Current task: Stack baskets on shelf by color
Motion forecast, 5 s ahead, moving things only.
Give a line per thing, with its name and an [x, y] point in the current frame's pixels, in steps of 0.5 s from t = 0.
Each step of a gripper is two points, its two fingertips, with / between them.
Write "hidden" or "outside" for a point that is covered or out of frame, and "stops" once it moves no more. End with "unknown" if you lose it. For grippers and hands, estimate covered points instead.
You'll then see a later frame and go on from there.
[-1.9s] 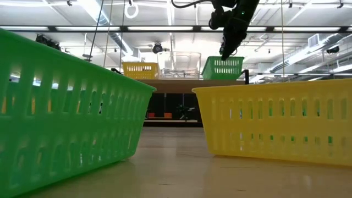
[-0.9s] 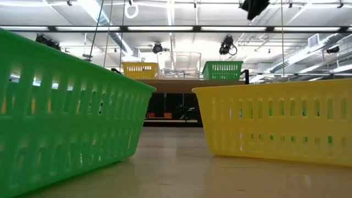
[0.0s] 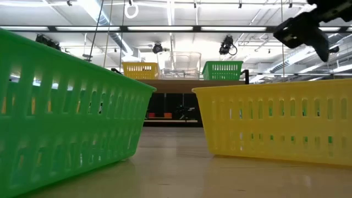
small green slotted basket: [289, 122] [289, 122] [289, 120] [262, 40] [224, 11] [224, 32] [226, 44] [227, 54] [225, 64] [224, 69] [224, 69]
robot's right gripper: outside/[326, 62] outside/[340, 108] outside/[351, 126] [295, 40]/[294, 41] [231, 14]/[230, 14] [227, 34]/[227, 34] [229, 50]/[229, 50] [230, 52]/[229, 52] [224, 52]/[223, 52] [224, 31]/[224, 35] outside/[234, 11]

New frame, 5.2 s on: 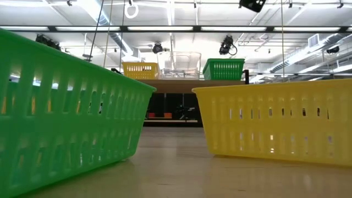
small yellow slotted basket: [47, 120] [47, 120] [47, 120] [47, 120] [47, 120] [50, 116] [70, 86] [125, 20] [145, 17] [144, 35] [144, 48]
robot's left gripper: outside outside outside outside outside outside [18, 77]/[16, 76] [122, 2]/[122, 1] [141, 16]/[141, 16] [136, 36]/[136, 35] [139, 43]/[139, 42]
robot's right gripper: outside/[245, 4] outside outside outside outside outside outside outside outside outside outside

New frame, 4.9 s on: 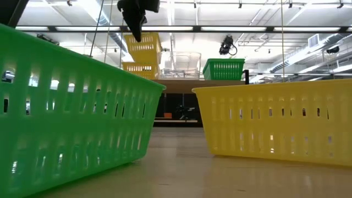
small yellow slotted basket: [144, 48] [144, 49] [144, 49] [144, 49] [141, 53] [137, 58] [138, 58] [140, 57] [141, 57] [140, 60] [139, 65]
robot's left gripper: [139, 42]/[139, 42] [140, 43]/[139, 43] [140, 42]/[140, 42] [140, 42]/[140, 42] [140, 43]/[139, 42] [133, 51]/[133, 51] [133, 52]/[133, 52] [137, 51]/[137, 50] [138, 51]/[137, 50] stops

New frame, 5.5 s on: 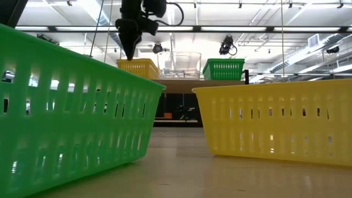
robot's left gripper: [130, 61]/[129, 60] [133, 61]/[132, 60] [131, 53]/[131, 53] [131, 36]/[131, 35] [140, 0]/outside outside outside stops

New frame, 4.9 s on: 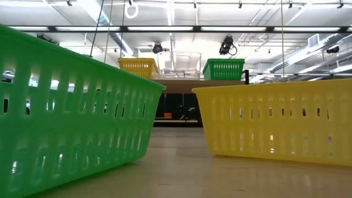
clear plastic bin: hidden hidden hidden hidden [303, 16] [227, 6] [198, 14] [190, 27] [189, 33] [188, 47] [187, 54]
robot's right gripper: outside outside outside outside outside outside [200, 10]/[200, 10] [199, 29]/[199, 29] [199, 36]/[199, 36] [200, 38]/[200, 39] [194, 34]/[195, 35]

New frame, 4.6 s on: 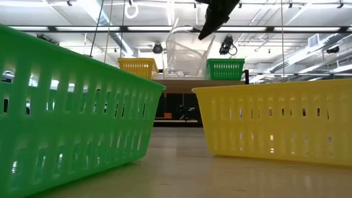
clear plastic bin: [188, 51] [187, 54] [186, 58] [185, 59] [185, 59] [185, 58] [184, 59] stops
robot's right gripper: [200, 38]/[200, 39] [193, 33]/[194, 35] [193, 31]/[193, 33] [198, 35]/[198, 38] [197, 46]/[196, 47] [194, 49]/[194, 49] [192, 48]/[192, 48] [191, 47]/[191, 47] [190, 47]/[189, 47] [185, 13]/[185, 15] outside

